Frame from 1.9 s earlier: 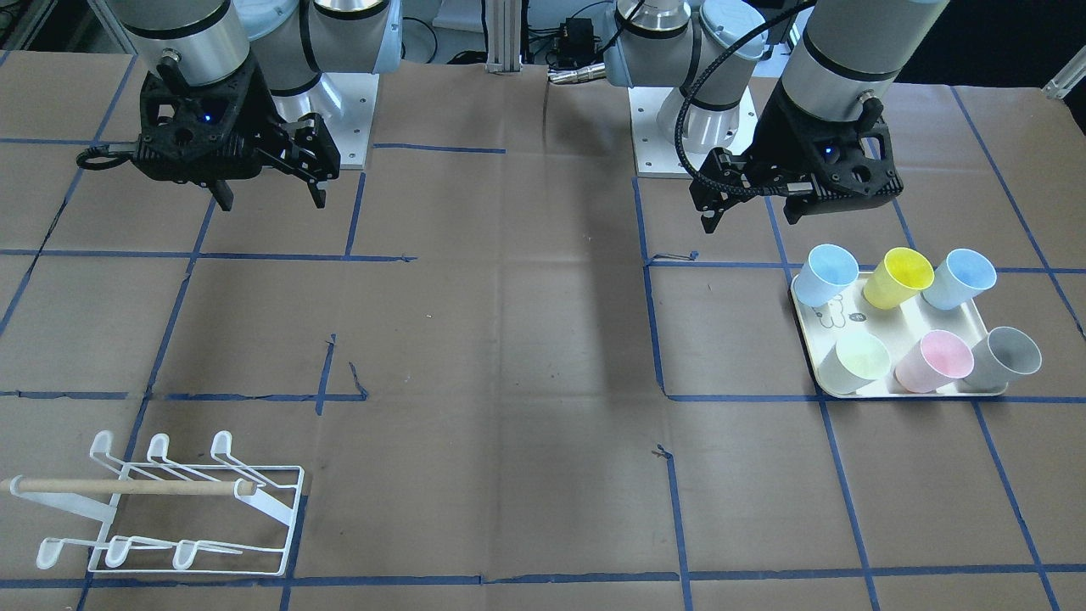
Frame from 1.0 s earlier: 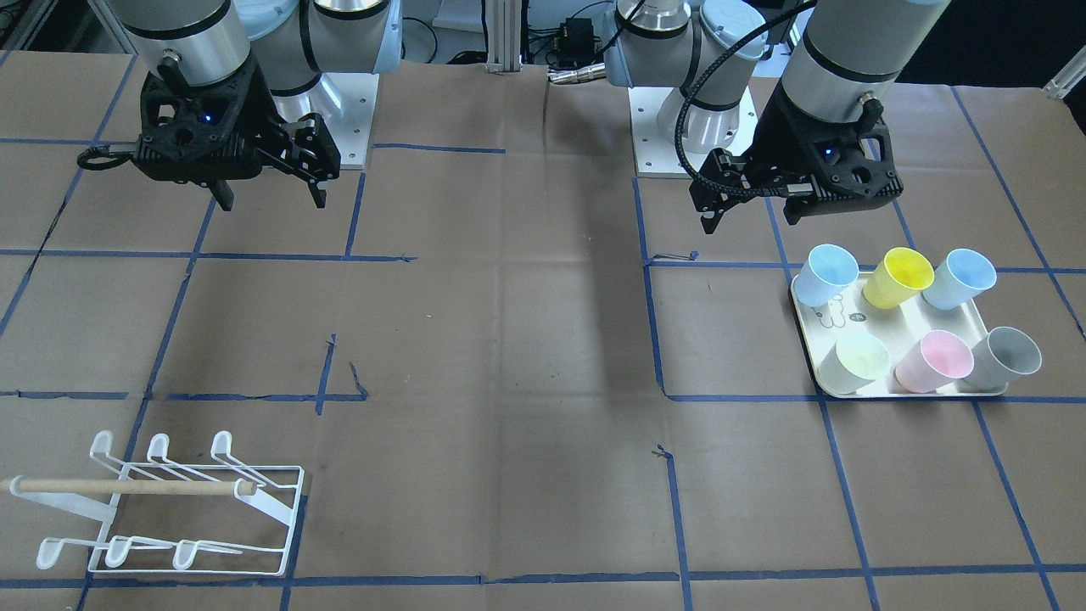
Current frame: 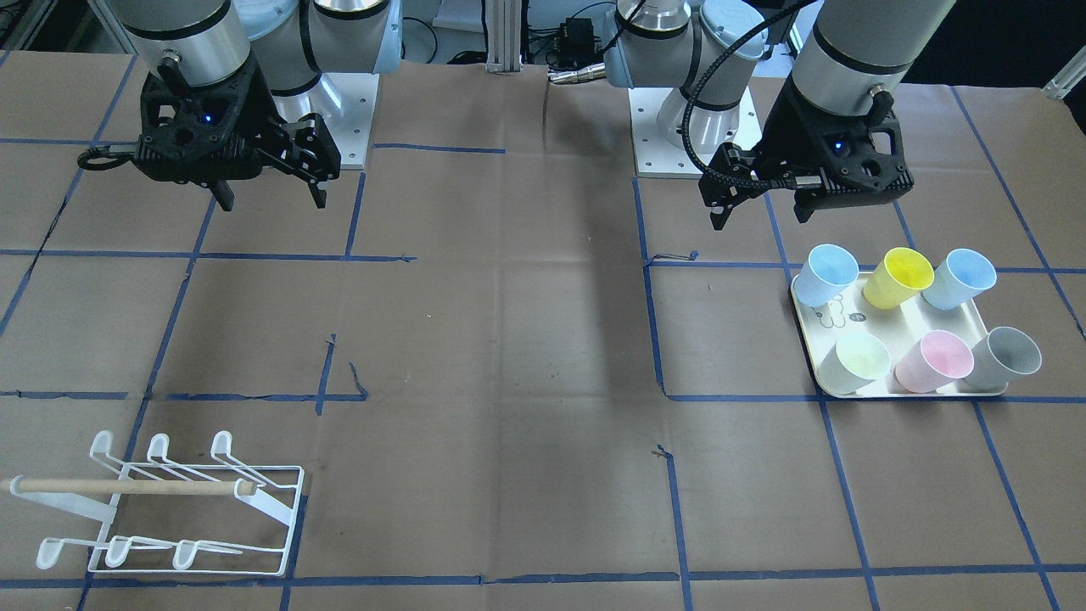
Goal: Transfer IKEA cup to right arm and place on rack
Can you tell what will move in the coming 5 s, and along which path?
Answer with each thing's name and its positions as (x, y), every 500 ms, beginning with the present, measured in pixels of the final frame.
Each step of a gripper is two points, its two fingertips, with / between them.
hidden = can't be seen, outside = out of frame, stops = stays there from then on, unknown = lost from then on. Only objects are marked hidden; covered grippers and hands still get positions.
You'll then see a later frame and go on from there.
pale white cup: (853, 362) (853, 362) (853, 362) (853, 362) (853, 362) (853, 362) (853, 362) (856, 361) (858, 360) (911, 340) (902, 333)
robot's left gripper: (794, 218)/(719, 224) (860, 221)/(786, 227) (928, 227)/(858, 231) (928, 272)/(860, 273) (893, 328)/(828, 326) (868, 345)/(810, 345) (857, 351)/(801, 350) (856, 351)/(810, 351) (841, 351)/(839, 351) (890, 326)/(889, 326) (902, 307)/(900, 307)

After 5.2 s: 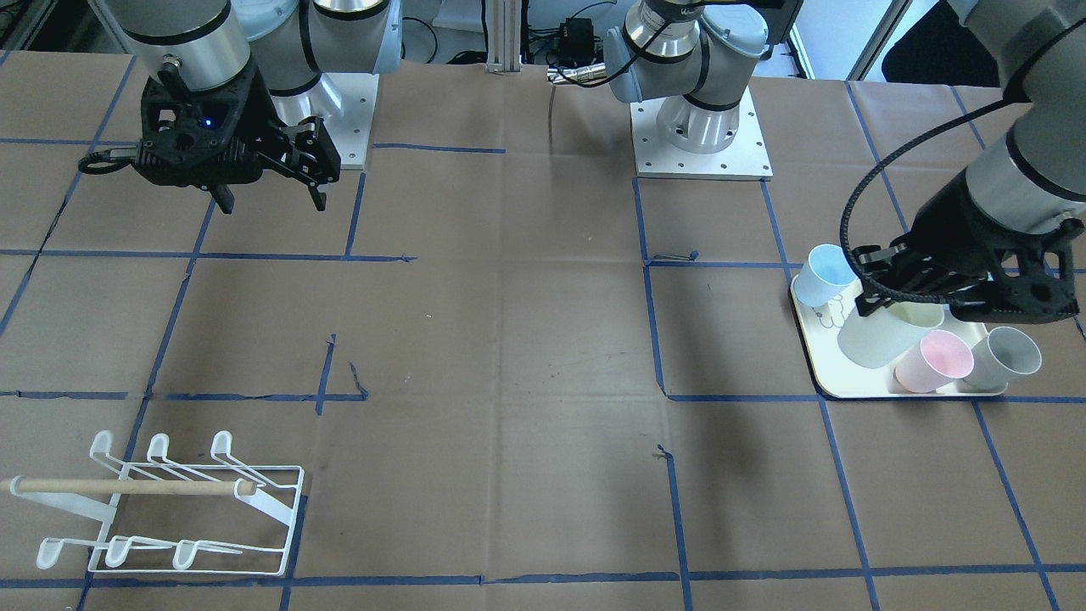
pale white cup: (886, 333) (815, 352) (745, 371) (661, 334) (576, 296) (499, 261) stops
robot's left gripper: (867, 308)/(865, 308) (777, 323)/(775, 323) (674, 330)/(672, 329) (574, 287)/(572, 285) (510, 237)/(508, 235) (491, 225)/(489, 223) stops
robot's right gripper: (319, 204)/(236, 206) (324, 209)/(240, 213) (351, 246)/(269, 254) (372, 284)/(307, 282) (398, 284)/(364, 291) (407, 258)/(396, 274) (412, 274)/(403, 276) (434, 262)/(422, 265) (467, 255)/(450, 259) (485, 263)/(465, 266) (490, 273)/(469, 275)

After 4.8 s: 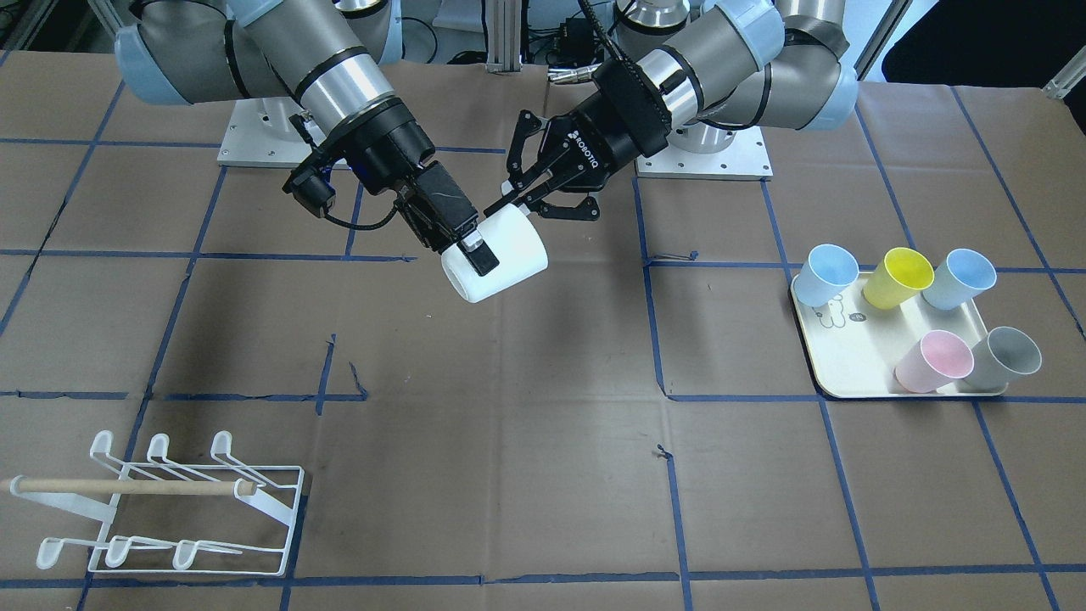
pale white cup: (495, 255) (497, 253) (498, 252) (493, 257) (439, 309) (385, 360) (324, 414) (240, 473) (155, 532) (109, 569) (141, 560)
robot's left gripper: (487, 220)/(486, 218) (487, 219)/(485, 217) (487, 218)/(485, 216) (494, 224)/(484, 211) (525, 247)/(482, 191) (589, 255)/(533, 192) (687, 273)/(629, 240) (751, 257)/(690, 259) (780, 219)/(703, 225) stops
robot's right gripper: (489, 268)/(468, 271) (490, 274)/(469, 277) (493, 281)/(477, 282) (494, 279)/(478, 281) (492, 283)/(476, 286) (441, 340)/(422, 346) (311, 452)/(275, 454) (202, 544)/(130, 541) (121, 592)/(36, 588) (132, 603)/(51, 599) (166, 592)/(92, 587)

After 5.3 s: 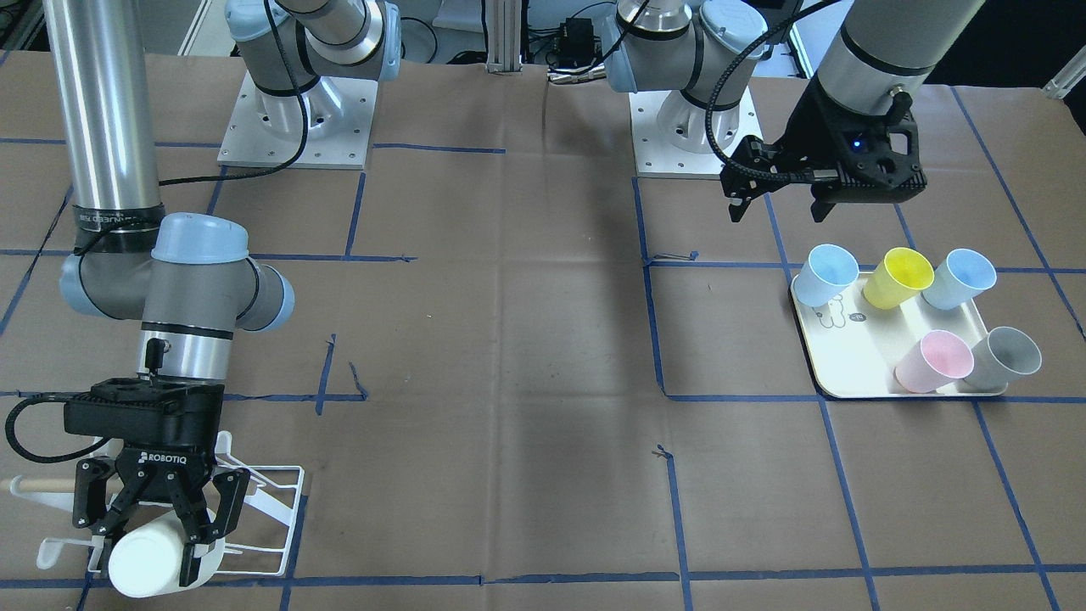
pale white cup: (163, 553) (178, 557) (194, 561) stops
light blue cup: (825, 275) (825, 275) (825, 275) (825, 275) (825, 275) (828, 276) (831, 277) (865, 277) (901, 278) (835, 308) (758, 341)
robot's left gripper: (810, 217)/(735, 216) (860, 188)/(793, 185) (870, 189)/(808, 189) (857, 241)/(799, 241) (836, 263)/(783, 263) (830, 263)/(779, 263) (826, 261)/(801, 261) (830, 275)/(828, 275) (880, 262)/(878, 262) (884, 276)/(882, 276) (796, 309)/(795, 308)
robot's right gripper: (183, 581)/(113, 577) (194, 575)/(104, 569) (184, 572)/(81, 565) (193, 532)/(82, 529) (285, 440)/(176, 445) (388, 337)/(317, 357) (421, 249)/(381, 281) (416, 200)/(404, 243) (406, 173)/(400, 227) stops

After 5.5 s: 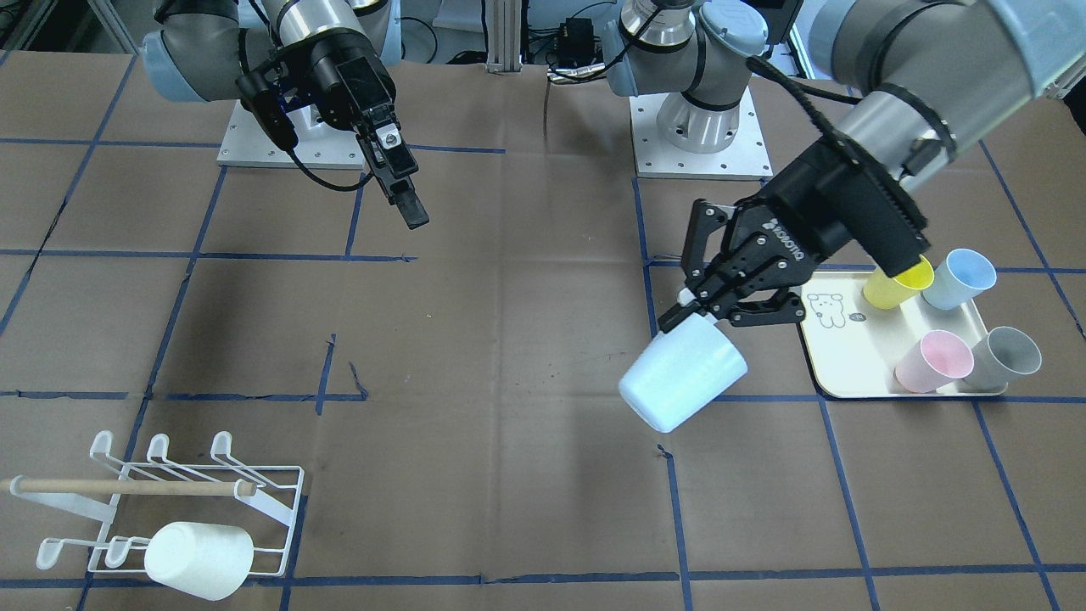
light blue cup: (682, 373) (592, 331) (522, 297) (514, 289) (512, 286) (511, 283) (511, 281) (511, 280) (515, 278) (518, 277) (488, 295)
robot's left gripper: (672, 330)/(670, 328) (552, 299)/(551, 297) (510, 261)/(508, 259) (501, 252)/(499, 250) (498, 249)/(497, 247) (498, 249)/(497, 247) (498, 248)/(497, 246) (498, 247)/(497, 245) (502, 251)/(498, 245) (536, 272)/(490, 215) (614, 268)/(558, 208)
robot's right gripper: (406, 177)/(417, 223) (412, 185)/(427, 225) (420, 223)/(432, 246) (434, 257)/(443, 271) (465, 280)/(468, 289) (483, 296)/(483, 303) (490, 301)/(489, 307) (498, 306)/(496, 311) (509, 302)/(502, 308) (510, 301)/(503, 308) (497, 310)/(492, 316)

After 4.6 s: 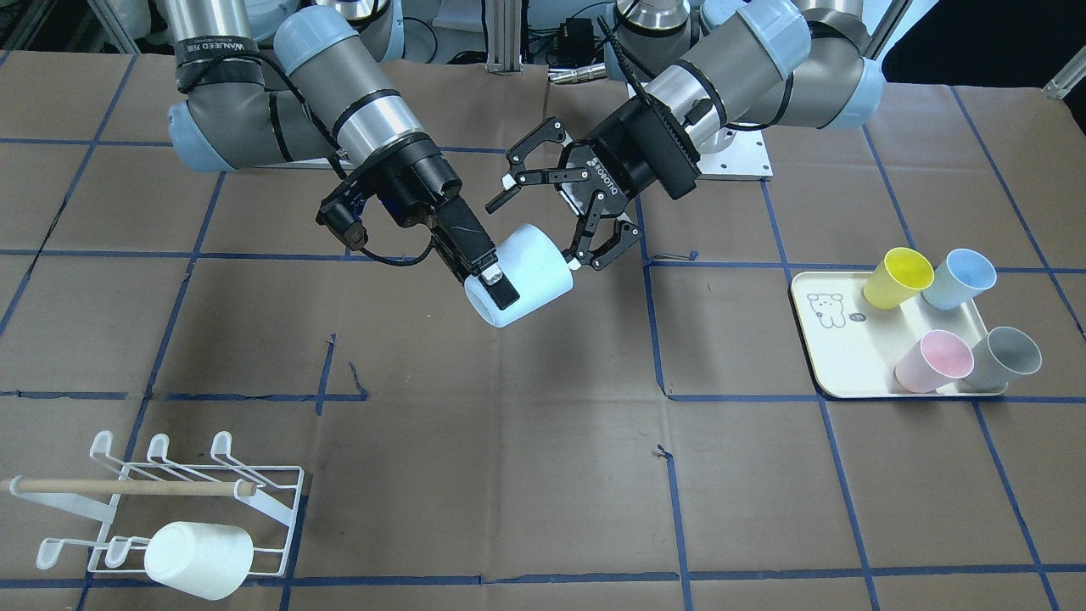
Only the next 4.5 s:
light blue cup: (519, 277) (478, 301) (407, 335) (260, 397) (166, 461) (73, 524) (3, 573) (14, 567) (26, 562) (34, 558)
robot's left gripper: (551, 275)/(497, 209) (635, 267)/(580, 212) (720, 290)/(661, 270) (783, 277)/(712, 285) (793, 230)/(715, 237) (792, 211)/(716, 214) (790, 218)/(715, 223) stops
robot's right gripper: (509, 302)/(502, 309) (488, 316)/(483, 322) (387, 365)/(387, 370) (186, 436)/(163, 437) outside outside outside outside (12, 594)/outside (28, 587)/outside

